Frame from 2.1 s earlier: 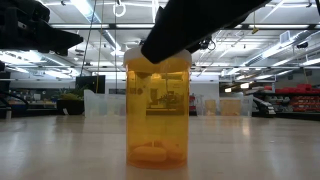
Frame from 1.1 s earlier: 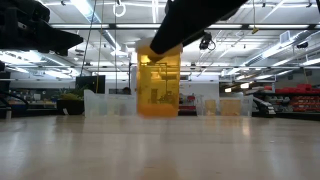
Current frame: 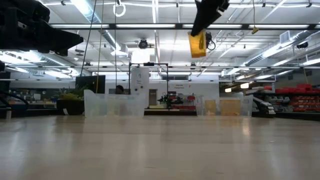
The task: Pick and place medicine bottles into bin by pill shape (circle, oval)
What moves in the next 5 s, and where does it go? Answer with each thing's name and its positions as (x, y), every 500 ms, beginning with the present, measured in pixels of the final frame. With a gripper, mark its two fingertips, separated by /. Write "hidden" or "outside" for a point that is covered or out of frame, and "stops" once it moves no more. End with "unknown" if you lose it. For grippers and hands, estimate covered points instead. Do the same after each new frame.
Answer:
amber pill bottle with white cap: (198, 44) (206, 60) (214, 67) (218, 79) (219, 94) (222, 101) (223, 104) stops
robot's right gripper: (194, 36)/(197, 35) (201, 57)/(205, 53) (208, 66)/(214, 61) (212, 76)/(218, 72) (215, 94)/(222, 91) (215, 99)/(223, 95) (215, 99)/(223, 96) (215, 99)/(223, 96) (215, 99)/(223, 96) (216, 99)/(224, 96) (213, 85)/(220, 84)

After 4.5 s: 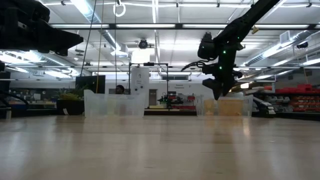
robot's right gripper: (216, 99)/(224, 96) (213, 85)/(220, 84) (217, 61)/(222, 65) (228, 49)/(229, 57) (234, 63)/(233, 71) (235, 59)/(232, 66) (245, 50)/(239, 56) (246, 54)/(240, 60) (250, 53)/(244, 59) (256, 36)/(249, 44) (256, 38)/(249, 45)

